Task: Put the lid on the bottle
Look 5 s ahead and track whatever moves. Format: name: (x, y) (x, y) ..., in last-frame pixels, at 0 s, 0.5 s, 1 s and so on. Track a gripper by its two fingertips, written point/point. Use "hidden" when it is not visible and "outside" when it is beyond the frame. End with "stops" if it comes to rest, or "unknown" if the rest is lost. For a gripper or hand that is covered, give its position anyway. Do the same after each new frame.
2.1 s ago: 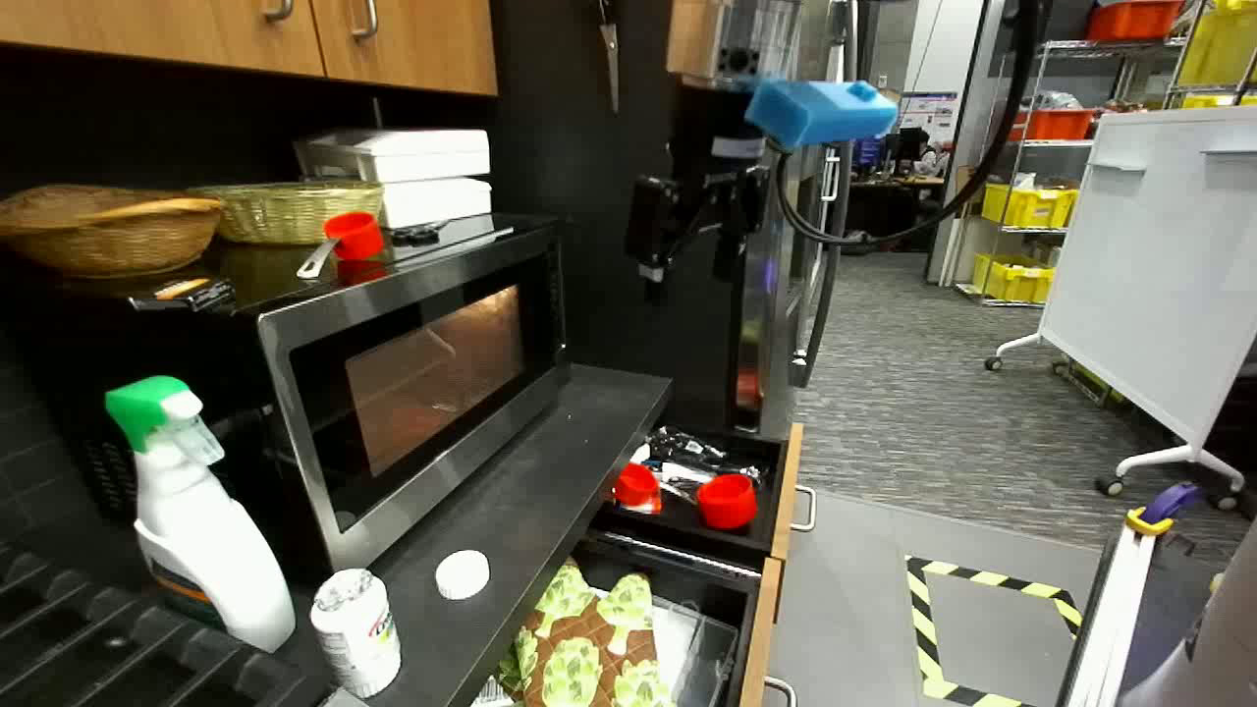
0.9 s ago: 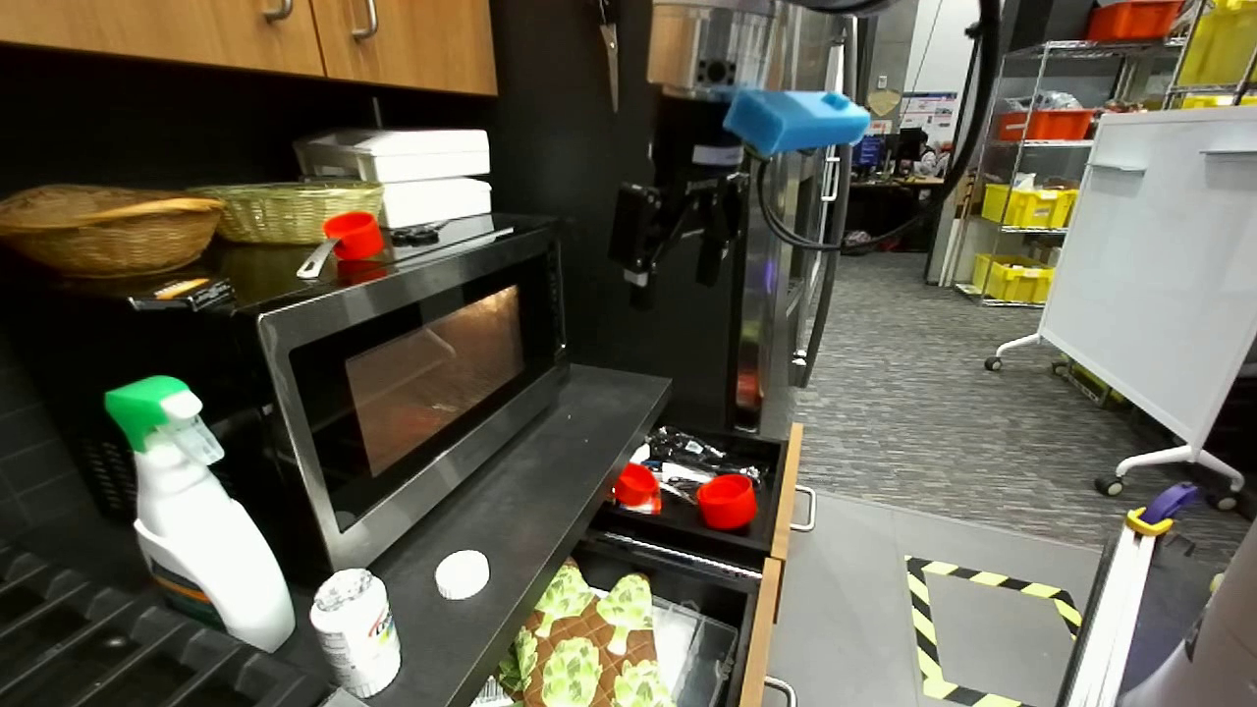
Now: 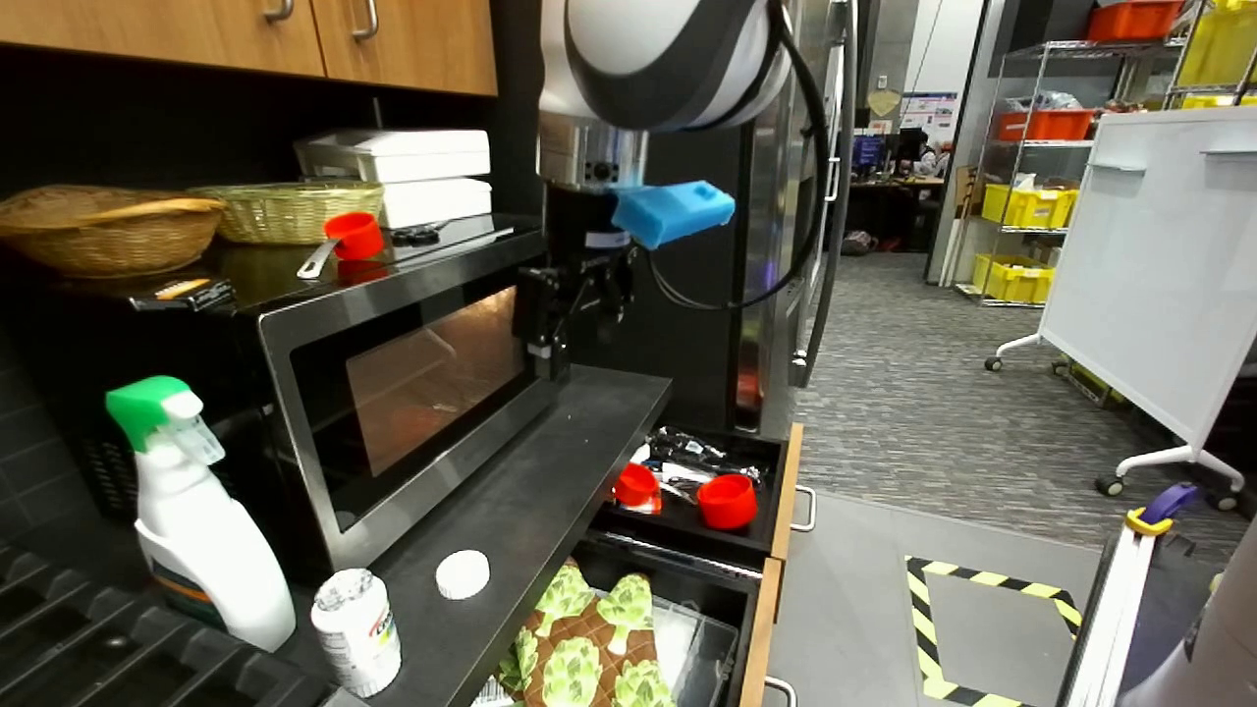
black robot gripper: (544, 379)/(609, 342) (514, 417)/(578, 376) (484, 454)/(547, 411) (460, 492)/(524, 445) (451, 527)/(517, 478) (453, 551)/(520, 498) (442, 577)/(511, 520) (436, 583)/(504, 528) (434, 593)/(502, 537) (434, 608)/(498, 553) (436, 604)/(481, 561)

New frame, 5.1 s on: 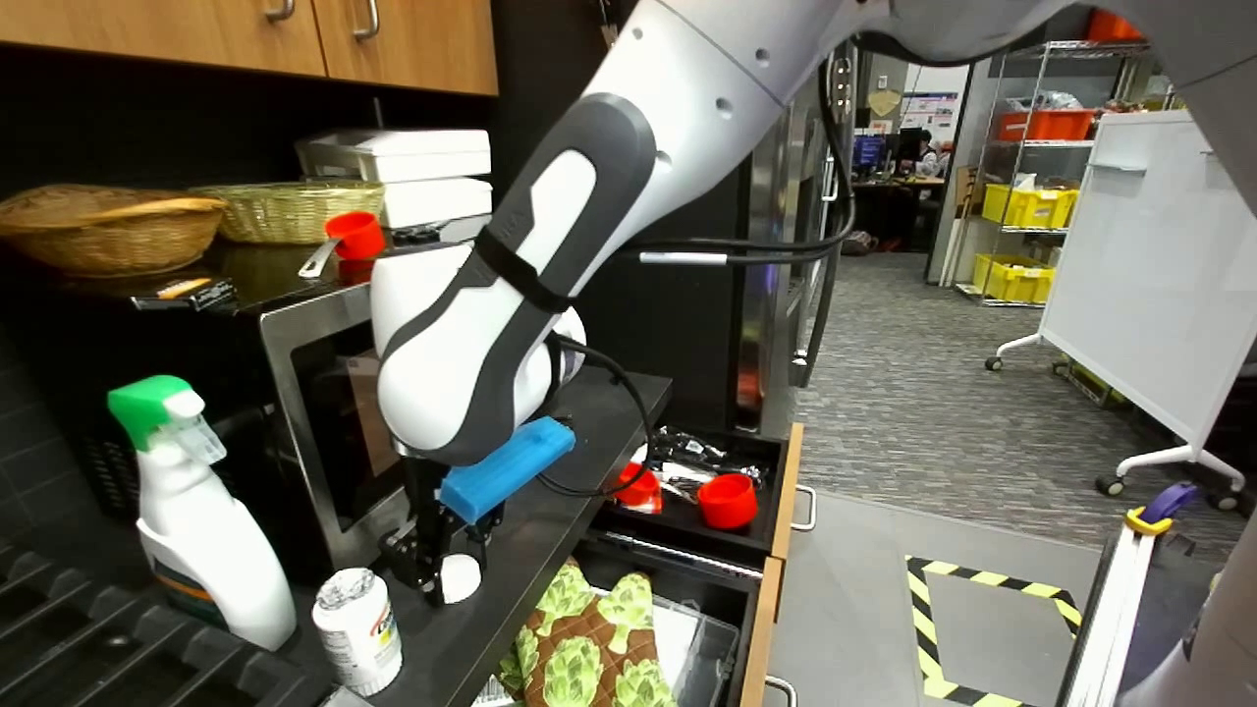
white round lid: (456, 577) (449, 579) (451, 555) (451, 527) (437, 511) (419, 513) (401, 526) (385, 540) (370, 554) (360, 569) (354, 584)
black robot gripper: (436, 603)/(479, 562) (429, 605)/(473, 564) (431, 581)/(474, 540) (430, 552)/(474, 514) (414, 534)/(458, 497) (395, 538)/(442, 498) (375, 554)/(426, 511) (358, 570)/(411, 523) (342, 587)/(398, 535) (330, 606)/(387, 548) (325, 624)/(381, 562)

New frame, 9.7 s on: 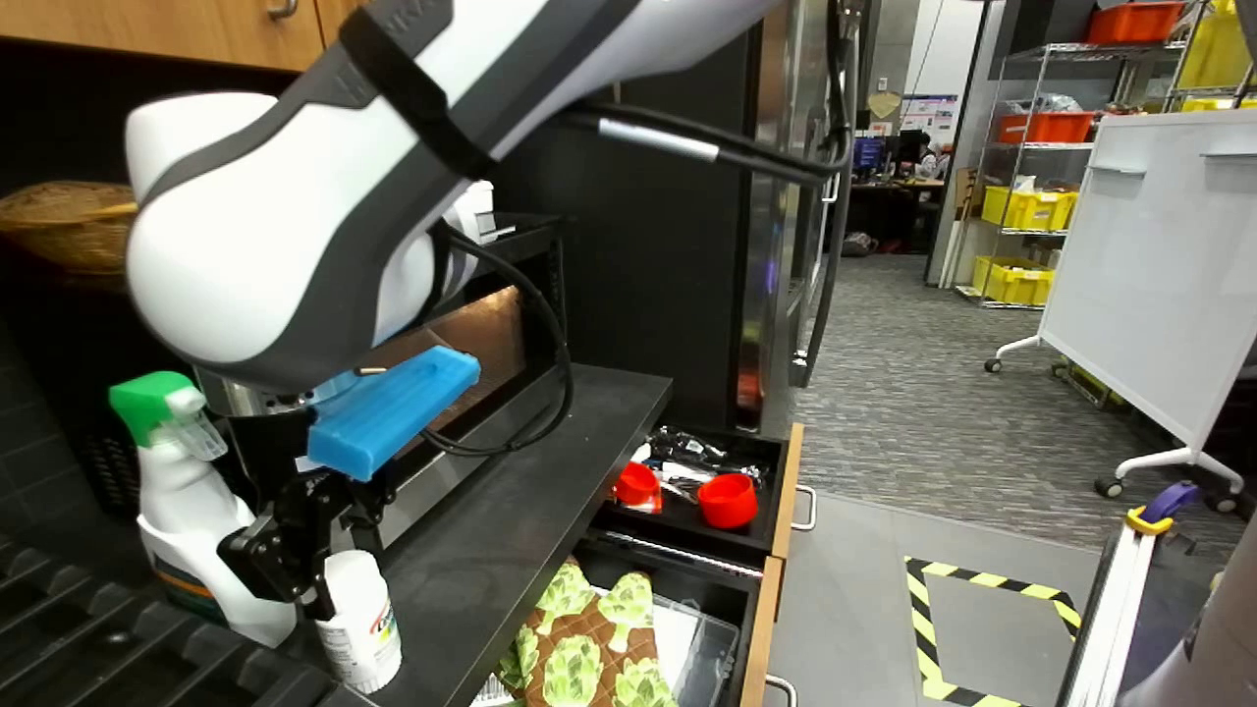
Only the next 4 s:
black robot gripper: (320, 617)/(373, 556) (327, 617)/(377, 556) (328, 617)/(377, 556) (311, 626)/(393, 535) (318, 615)/(399, 526) (379, 526)/(452, 457) (461, 483)/(528, 424) (553, 461)/(615, 409) (621, 446)/(680, 399)

